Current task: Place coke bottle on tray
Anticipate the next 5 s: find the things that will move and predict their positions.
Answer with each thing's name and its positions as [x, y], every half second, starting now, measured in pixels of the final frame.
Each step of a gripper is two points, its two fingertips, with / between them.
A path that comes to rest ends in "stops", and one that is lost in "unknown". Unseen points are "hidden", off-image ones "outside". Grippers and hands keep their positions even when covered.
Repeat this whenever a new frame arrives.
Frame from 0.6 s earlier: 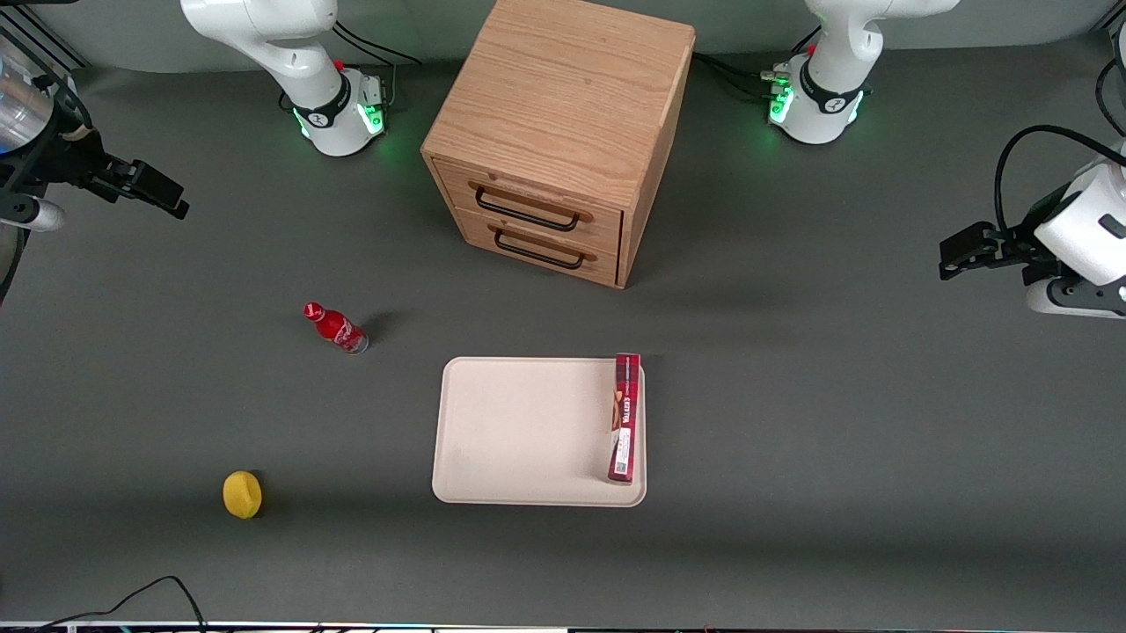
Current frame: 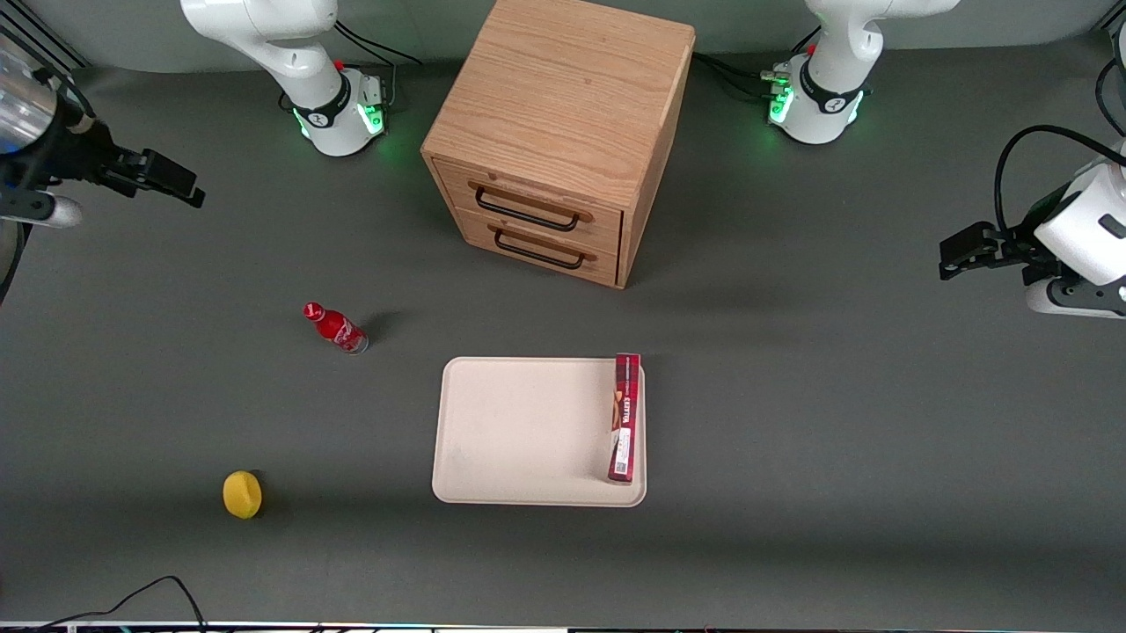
red coke bottle: [340, 331] [340, 331] [340, 331] [330, 324] [317, 314] [265, 284] [384, 377] [443, 445] [451, 460] stops
left gripper: [199, 206]/[202, 193] [258, 256]/[263, 243] [317, 306]/[324, 292] [315, 311]/[322, 297] [297, 305]/[304, 290] [239, 272]/[243, 255] [359, 387]/[367, 371] [433, 456]/[440, 442] [447, 472]/[454, 458] [321, 326]/[329, 308] [196, 228]/[201, 214]

